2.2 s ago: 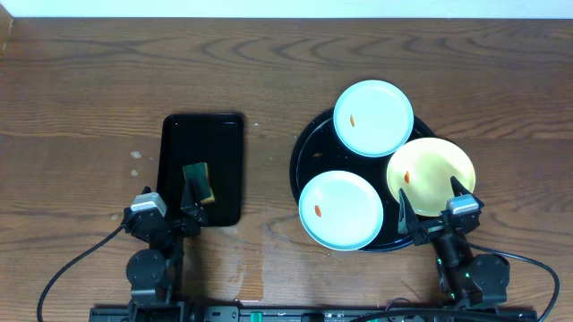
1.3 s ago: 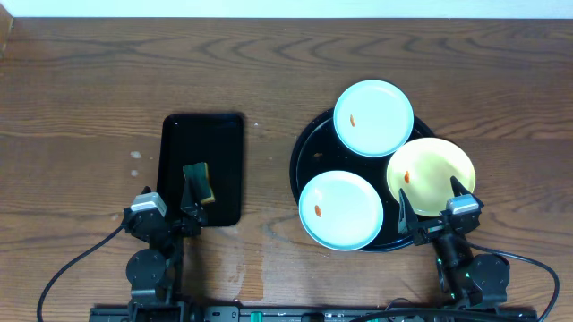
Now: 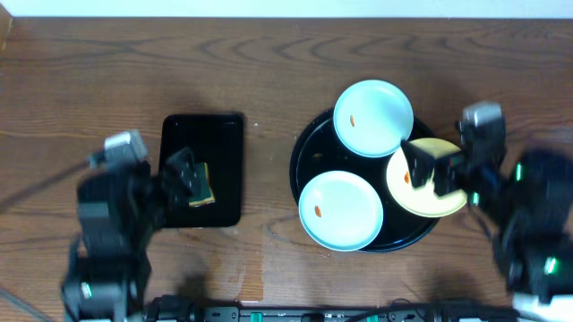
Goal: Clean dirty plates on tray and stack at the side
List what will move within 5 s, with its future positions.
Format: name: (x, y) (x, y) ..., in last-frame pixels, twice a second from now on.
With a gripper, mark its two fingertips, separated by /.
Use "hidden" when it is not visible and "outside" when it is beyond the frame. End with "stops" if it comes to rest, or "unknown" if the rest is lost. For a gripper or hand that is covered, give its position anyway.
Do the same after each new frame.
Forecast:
green and yellow sponge: (199, 183) (199, 183) (199, 183) (199, 183) (199, 183) (201, 183) (205, 182) (206, 181) (211, 177) (216, 173) (218, 172)
robot's left gripper: (146, 162)/(185, 149) (158, 161)/(196, 146) (191, 185)/(202, 181) (198, 186)/(201, 185) (178, 167)/(197, 160) (191, 181)/(204, 177) (198, 176)/(209, 172) (190, 171)/(210, 165) (209, 182)/(213, 182) (194, 161)/(217, 159) (199, 168)/(222, 166)
robot's right gripper: (403, 141)/(452, 125) (390, 116)/(433, 110) (387, 120)/(429, 115) stops

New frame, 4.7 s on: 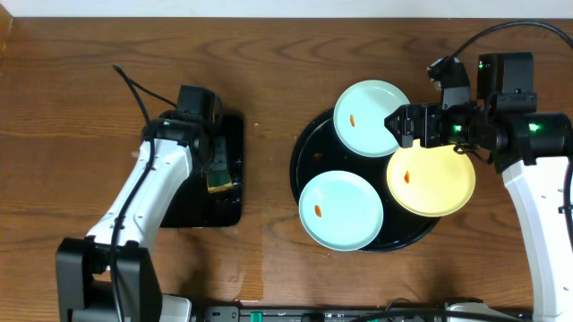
green and yellow sponge: (218, 172) (218, 173) (221, 173) (221, 170) (218, 157) (216, 174) (216, 174) (214, 161) stops
robot's left gripper: (194, 163)/(219, 161) (205, 170)/(223, 166) (215, 171)/(222, 169) (216, 172)/(218, 172) (212, 153)/(214, 153) (210, 170)/(212, 170) (211, 172)/(213, 171) (208, 152)/(210, 152) stops
robot's right gripper: (387, 121)/(429, 117) (387, 121)/(429, 117) (387, 123)/(429, 119) (387, 124)/(429, 120) (403, 126)/(449, 126) (395, 132)/(437, 133) (401, 115)/(447, 110) (411, 116)/(429, 114) (403, 123)/(424, 121) (402, 127)/(426, 125) (401, 118)/(417, 117)

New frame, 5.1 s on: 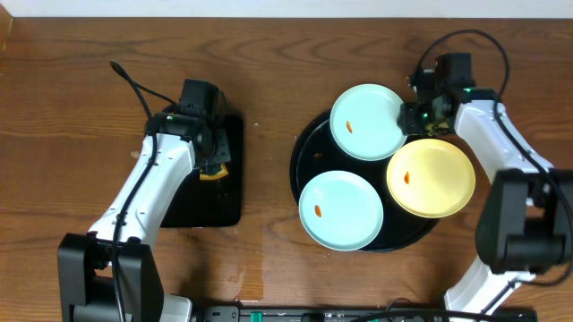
pale green plate: (370, 122) (367, 123) (357, 140) (358, 140) (357, 140) (356, 140) (356, 140) (359, 140) (363, 136) stops
light blue plate: (341, 210) (341, 210) (342, 216) (342, 216) (342, 216) (342, 216) (342, 216) (342, 216) (332, 207) stops
yellow plate: (431, 178) (431, 178) (432, 182) (432, 182) (432, 182) (432, 182) (432, 182) (432, 182) (427, 189) stops
robot's right gripper: (399, 122)/(414, 121) (403, 132)/(406, 133) (386, 138)/(399, 140) (393, 126)/(400, 124) (391, 133)/(396, 132) (392, 138)/(392, 138) (386, 133)/(397, 136) (392, 128)/(392, 128) (398, 137)/(398, 137) (400, 134)/(400, 134) (397, 132)/(409, 133)

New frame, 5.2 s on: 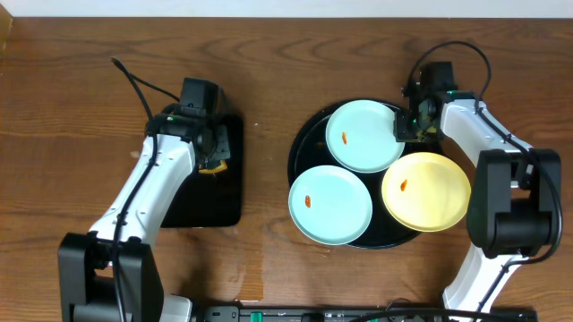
green and yellow sponge: (212, 157) (214, 161) (215, 165) (220, 156) (263, 136) (341, 130) (355, 131) (363, 131) (356, 138) (341, 134) (329, 131)
robot's left gripper: (207, 149)/(209, 149) (212, 169)/(214, 169) (210, 161)/(212, 161) (211, 152)/(213, 152) (262, 120)/(264, 120) (338, 126)/(340, 127) (359, 115)/(361, 114) (363, 129)/(365, 129) (348, 135)/(350, 135) (327, 130)/(328, 130) (314, 123)/(315, 123)
robot's right gripper: (396, 131)/(411, 132) (399, 120)/(420, 120) (396, 130)/(417, 130) (393, 131)/(410, 132) (398, 133)/(401, 134) (400, 133)/(400, 133) (400, 133)/(400, 133) (400, 133)/(400, 133) (399, 133)/(399, 133) stops

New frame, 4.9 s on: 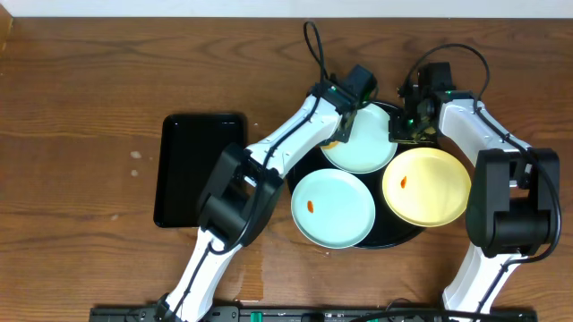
green and yellow sponge: (334, 131) (310, 129) (278, 127) (203, 147) (188, 182) stops
pale green plate: (358, 137) (360, 137) (368, 137) (380, 132) (379, 126) (381, 124) (381, 124) (381, 123) (381, 123) (439, 120) (506, 134)
robot's left gripper: (319, 125)/(321, 125) (303, 125)/(305, 125) (269, 113)/(272, 113) (187, 143)/(189, 143) (180, 177)/(182, 176) stops
robot's right gripper: (395, 135)/(395, 135) (396, 136)/(396, 136) (405, 137)/(405, 137) (425, 122)/(425, 122) (415, 109)/(415, 109) (404, 106)/(404, 106) (408, 105)/(408, 105) (409, 104)/(409, 104) (410, 106)/(410, 106) (451, 119)/(451, 119) (564, 159)/(564, 159)

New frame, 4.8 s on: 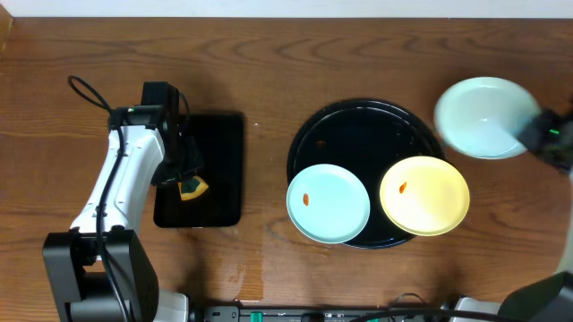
green and yellow sponge: (192, 181) (192, 181) (192, 181) (192, 181) (192, 182) (192, 182) (192, 182) (192, 182) (197, 172) (203, 177) (207, 176)
pale green plate: (488, 118) (533, 158) (526, 168) stops
light blue plate: (329, 204) (329, 204) (329, 204) (329, 204) (329, 205) (329, 211) (328, 197) (341, 167) (346, 161) stops
robot's left gripper: (183, 176)/(185, 175) (183, 176)/(185, 176) (183, 176)/(186, 175) (184, 177)/(186, 177) (185, 178)/(187, 177) (185, 178)/(187, 177) (185, 178)/(187, 178) (185, 178)/(187, 178) (187, 163)/(189, 162) (200, 181)/(202, 180) (202, 183)/(204, 183)
robot's right gripper: (533, 138)/(533, 138) (571, 186)/(571, 186) (538, 152)/(549, 170) (420, 155)/(439, 160) (363, 196)/(375, 194) (360, 213)/(369, 212) (364, 190)/(364, 190) (383, 152)/(383, 152) stops

